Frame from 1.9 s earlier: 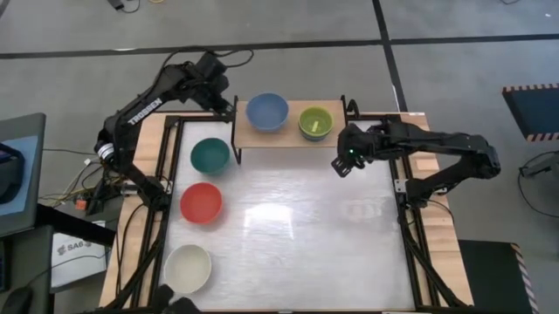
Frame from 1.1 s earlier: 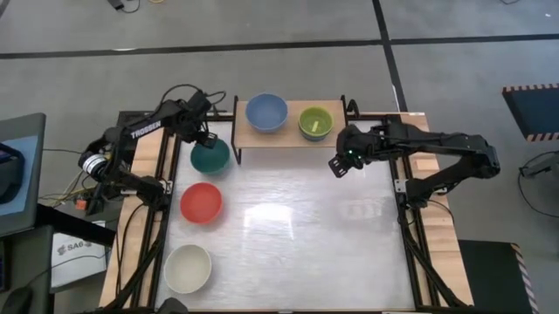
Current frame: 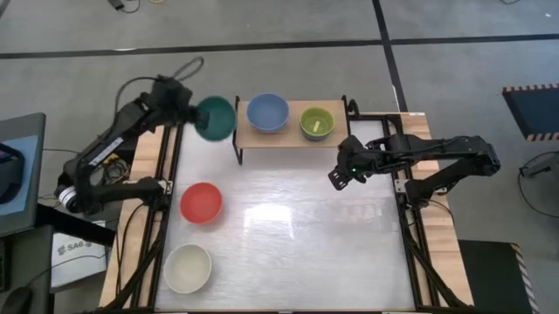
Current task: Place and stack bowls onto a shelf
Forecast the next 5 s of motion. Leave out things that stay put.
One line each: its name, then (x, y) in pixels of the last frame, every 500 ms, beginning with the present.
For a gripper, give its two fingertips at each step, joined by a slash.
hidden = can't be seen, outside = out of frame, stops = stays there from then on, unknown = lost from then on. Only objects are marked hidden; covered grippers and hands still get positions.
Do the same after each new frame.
teal bowl: (215, 118) (245, 85) (264, 95) (267, 99) (266, 104) (266, 107) (267, 109) (267, 113) stops
robot's left gripper: (200, 111)/(200, 111) (228, 77)/(228, 77) (253, 86)/(253, 86) (255, 89)/(255, 89) (254, 94)/(254, 94) (253, 95)/(257, 98) (255, 74)/(261, 79) (260, 86)/(265, 90) (257, 79)/(261, 85) (251, 87)/(254, 92) (224, 132)/(226, 136)
robot's right gripper: (335, 169)/(344, 162) (333, 169)/(342, 162) (340, 176)/(350, 170) (341, 180)/(351, 174) (340, 179)/(350, 173) (337, 177)/(347, 171) (334, 177)/(344, 172) (332, 181)/(342, 175) (318, 183)/(328, 178) (297, 210)/(307, 205) (308, 215)/(317, 208)

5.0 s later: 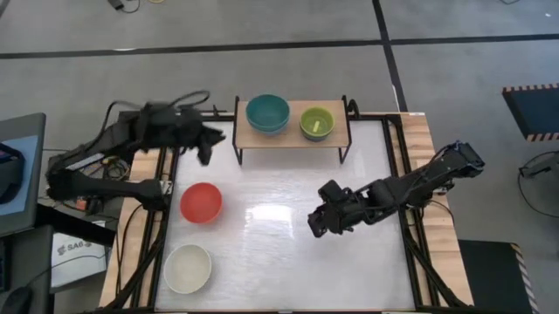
red bowl: (201, 202) (201, 202) (201, 202) (201, 202) (201, 201) (201, 200) (204, 199) (216, 194) (226, 193) (244, 192) (258, 193)
robot's left gripper: (224, 132)/(226, 136) (211, 175)/(213, 178) (197, 184)/(201, 187) (194, 187)/(198, 190) (193, 180)/(199, 188) (190, 181)/(198, 188) (198, 187)/(202, 191) (209, 180)/(209, 180) (223, 180)/(223, 180) (237, 174)/(237, 174) (253, 172)/(253, 172)
robot's right gripper: (308, 215)/(317, 208) (297, 224)/(304, 215) (298, 237)/(305, 228) (292, 231)/(300, 223) (289, 222)/(297, 215) (290, 227)/(299, 221) (292, 230)/(301, 224) (300, 234)/(309, 226) (299, 214)/(307, 207) (276, 193)/(282, 185) (270, 187)/(277, 176)

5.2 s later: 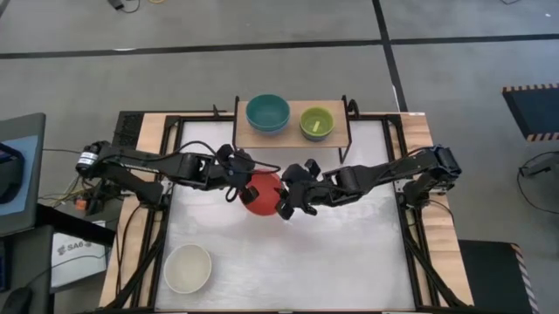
red bowl: (264, 193) (265, 191) (266, 194) (267, 185) (268, 173) (275, 117) (273, 99) (268, 106) (266, 108) (263, 111) (262, 112)
robot's left gripper: (257, 171)/(257, 171) (256, 173)/(256, 173) (257, 177)/(258, 180) (257, 158)/(262, 169) (239, 147)/(245, 157) (227, 159)/(234, 168) (227, 145)/(233, 155) (232, 137)/(237, 146) (233, 138)/(237, 147) (234, 137)/(237, 147) (218, 146)/(220, 156)
robot's right gripper: (275, 188)/(282, 178) (283, 182)/(284, 180) (285, 184)/(286, 183) (286, 183)/(287, 182) (282, 160)/(282, 159) (291, 92)/(292, 92) (288, 89)/(289, 89) (280, 97)/(287, 94) (283, 87)/(291, 84) (278, 92)/(286, 89) (275, 113)/(282, 108)

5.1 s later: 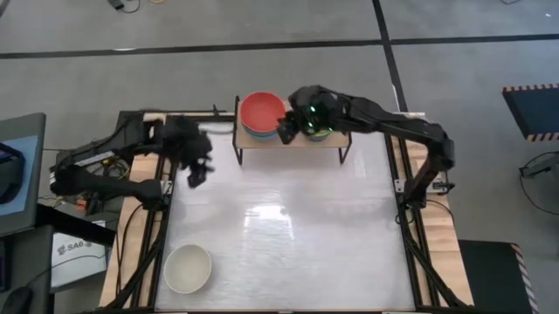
white bowl: (188, 269) (188, 269) (188, 269) (189, 266) (217, 253) (250, 233) (259, 189) (252, 113) (259, 109) (262, 112) (262, 114)
robot's left gripper: (214, 160)/(216, 169) (196, 217)/(196, 223) (193, 241)/(192, 249) (197, 240)/(198, 247) (225, 240)/(225, 240) (250, 212)/(250, 212) (250, 175)/(250, 175) (235, 101)/(235, 101) (249, 94)/(249, 94) (251, 95)/(252, 96) (240, 90)/(247, 94)
robot's right gripper: (278, 118)/(285, 112) (298, 162)/(305, 157) (312, 190)/(319, 185) (310, 205)/(317, 199) (315, 223)/(321, 216) (326, 239)/(331, 231) (312, 245)/(317, 237) (309, 229)/(314, 221) (328, 194)/(335, 188) (333, 184)/(340, 179) (337, 179)/(344, 174)

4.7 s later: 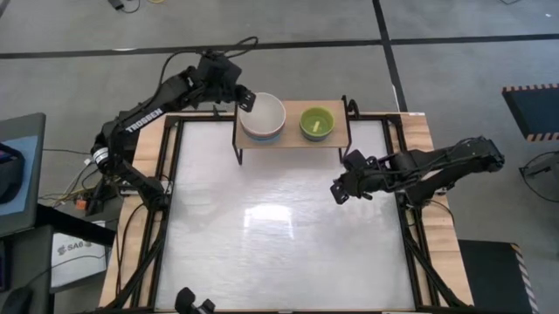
robot's left gripper: (245, 88)/(250, 91) (248, 95)/(252, 99) (242, 152)/(242, 154) (252, 180)/(252, 180) (248, 188)/(248, 188) (241, 186)/(241, 186) (243, 183)/(243, 183) (231, 177)/(231, 177) (219, 176)/(219, 176) (211, 174)/(211, 174) (212, 177)/(212, 177)
robot's right gripper: (334, 182)/(341, 177) (340, 178)/(347, 172) (322, 168)/(323, 166) (300, 183)/(300, 182) (280, 183)/(280, 183) (301, 175)/(301, 175) (333, 175)/(333, 175) (353, 176)/(353, 176) (358, 180)/(358, 180) (354, 184)/(354, 184) (353, 185)/(353, 185)

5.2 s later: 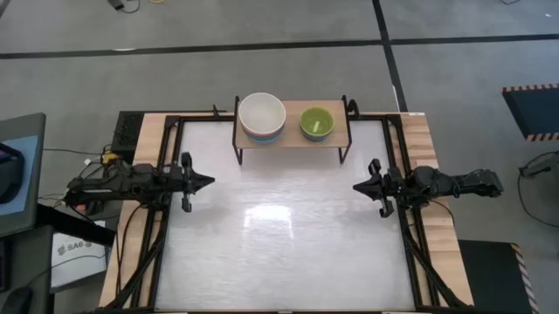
robot's left gripper: (215, 180)/(215, 180) (218, 187)/(218, 187) (218, 192)/(218, 192) (219, 188)/(219, 188) (219, 178)/(219, 178) (220, 184)/(220, 184) stops

